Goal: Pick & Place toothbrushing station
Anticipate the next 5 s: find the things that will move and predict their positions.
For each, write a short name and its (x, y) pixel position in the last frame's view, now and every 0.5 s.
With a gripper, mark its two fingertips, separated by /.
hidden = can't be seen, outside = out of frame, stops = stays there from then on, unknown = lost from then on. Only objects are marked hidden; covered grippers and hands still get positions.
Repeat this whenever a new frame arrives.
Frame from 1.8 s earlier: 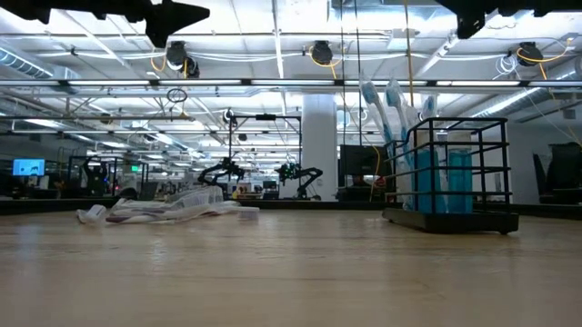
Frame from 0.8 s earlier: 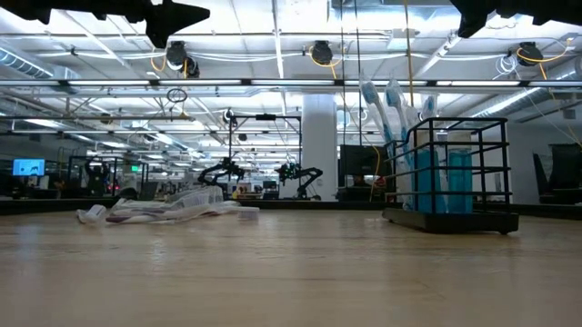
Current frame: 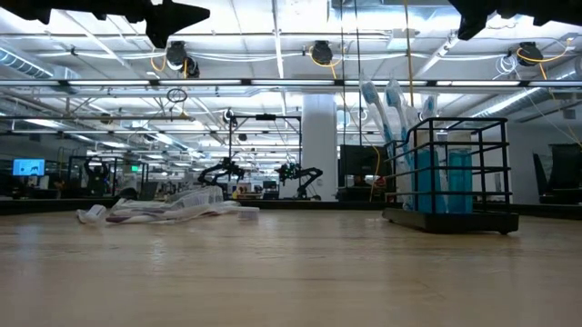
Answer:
purple and white toothbrush: (116, 212) (116, 212) (116, 212) (116, 212) (116, 212) (125, 200) (165, 140) (206, 80) (247, 31) (284, 29) (315, 28)
robot's left gripper: (211, 13)/outside (211, 14)/outside (212, 1)/outside (178, 100)/(170, 88) (103, 190)/(73, 194) (97, 225)/(59, 236) (81, 231)/(73, 233) (128, 179)/(128, 179) outside outside outside
robot's right gripper: outside outside outside outside outside outside outside outside (406, 13)/(399, 23) (348, 7)/(347, 20) (311, 4)/(311, 19)

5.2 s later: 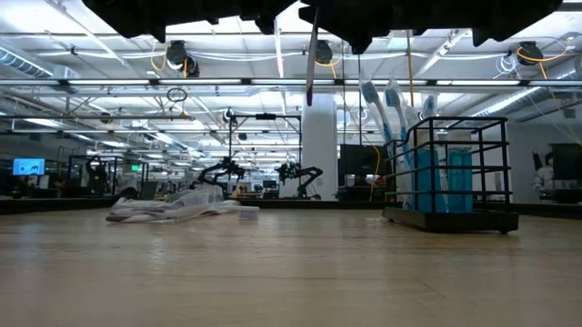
purple and white toothbrush: (315, 30) (335, 33) (368, 36) (443, 29) (476, 47) (488, 94) (485, 114) (483, 130) stops
robot's left gripper: outside outside outside (277, 8)/outside (261, 58)/(264, 42) (262, 58)/(264, 42) (262, 58)/(264, 42) (262, 61)/(265, 45) (262, 62)/(263, 42) (228, 148)/(231, 138) (220, 212)/(227, 216)
robot's right gripper: outside/(304, 12) (307, 0)/(307, 2) (346, 8)/(346, 10) outside (455, 6)/(453, 8) (468, 61)/(465, 64) (468, 82)/(466, 83) (476, 69)/(462, 82) (482, 0)/(462, 22) outside outside

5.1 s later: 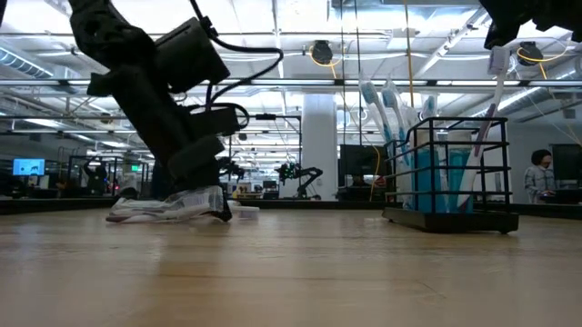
purple and white toothbrush: (205, 212) (204, 204) (240, 113) (273, 32) (307, 17) (327, 24) (321, 27) (320, 27) (329, 23) (345, 17) (444, 8)
plastic-wrapped purple toothbrush: (166, 208) (161, 202) (157, 210) (156, 216) stops
robot's left gripper: (221, 215)/(228, 219) (223, 222)/(223, 222) (279, 78)/(279, 76) outside outside outside outside outside outside outside outside
robot's right gripper: outside outside outside/(455, 4) outside outside/(346, 1) outside outside outside outside outside outside

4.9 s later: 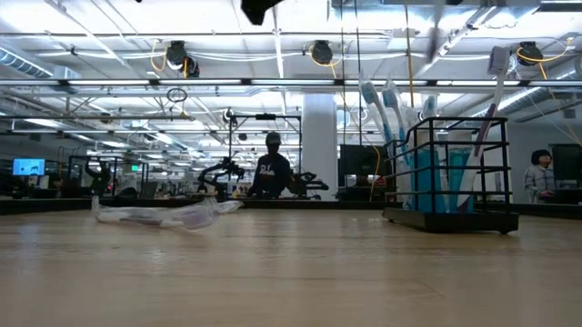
purple and white toothbrush: (439, 4) (476, 39) (471, 53) (478, 88) (487, 128) stops
plastic-wrapped purple toothbrush: (188, 209) (188, 209) (188, 209) (188, 209) (188, 209) (188, 209) (188, 209) (188, 209) (191, 209) (220, 177) (295, 43)
robot's left gripper: outside (307, 24)/outside (292, 72)/(293, 52) (290, 78)/(292, 61) (290, 79)/(292, 61) (288, 76)/(290, 59) (236, 132)/(243, 121) (198, 204)/(216, 205) (191, 223)/(202, 224) (206, 201)/(208, 201) (296, 37)/(296, 36)
robot's right gripper: outside outside outside (459, 37)/(458, 39) (467, 82)/(465, 84) (481, 25)/(461, 48) outside outside outside outside outside

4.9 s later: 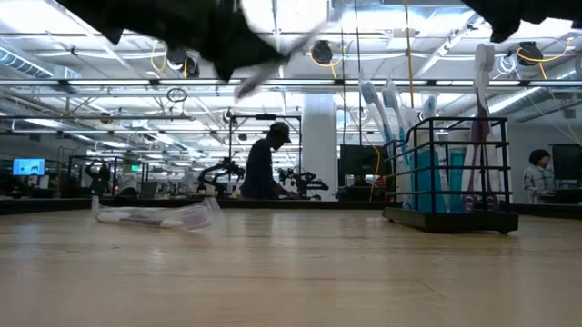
plastic-wrapped purple toothbrush: (291, 52) (311, 9) (334, 22) (334, 23) (354, 19) (404, 10) (436, 39) (435, 17) (433, 23) (432, 40) (430, 57)
robot's left gripper: (282, 77)/(283, 76) (312, 7)/(312, 5) (343, 16)/(344, 14) (343, 19)/(344, 16) (342, 21)/(344, 8) (312, 40)/(315, 18) (297, 94)/(306, 82) (297, 113)/(307, 105) (288, 80)/(294, 65) (216, 27)/(217, 7) (204, 44)/(206, 24)

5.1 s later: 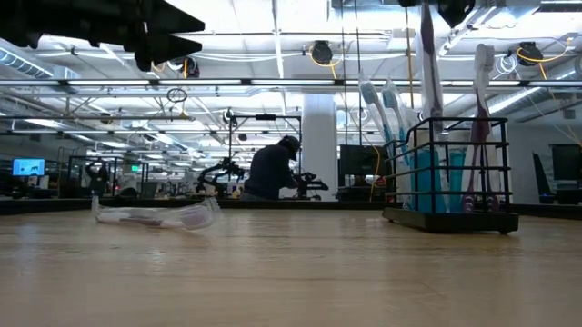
plastic-wrapped purple toothbrush: (430, 60) (433, 89) (432, 95) (431, 94) (436, 92) (438, 92) (438, 93) (441, 85) (451, 93) (456, 107) (454, 105)
robot's left gripper: (204, 45)/(206, 25) (203, 56)/(206, 36) (203, 56)/(206, 37) (203, 57)/(206, 37) (203, 59)/(205, 40) stops
robot's right gripper: (401, 1)/(400, 2) (400, 37)/(400, 38) (401, 56)/(401, 57) (401, 60)/(401, 61) (412, 57)/(412, 57) (414, 62)/(414, 63) (414, 57)/(414, 58) (417, 50)/(416, 50) (424, 43)/(421, 48) (425, 14)/(416, 34) outside

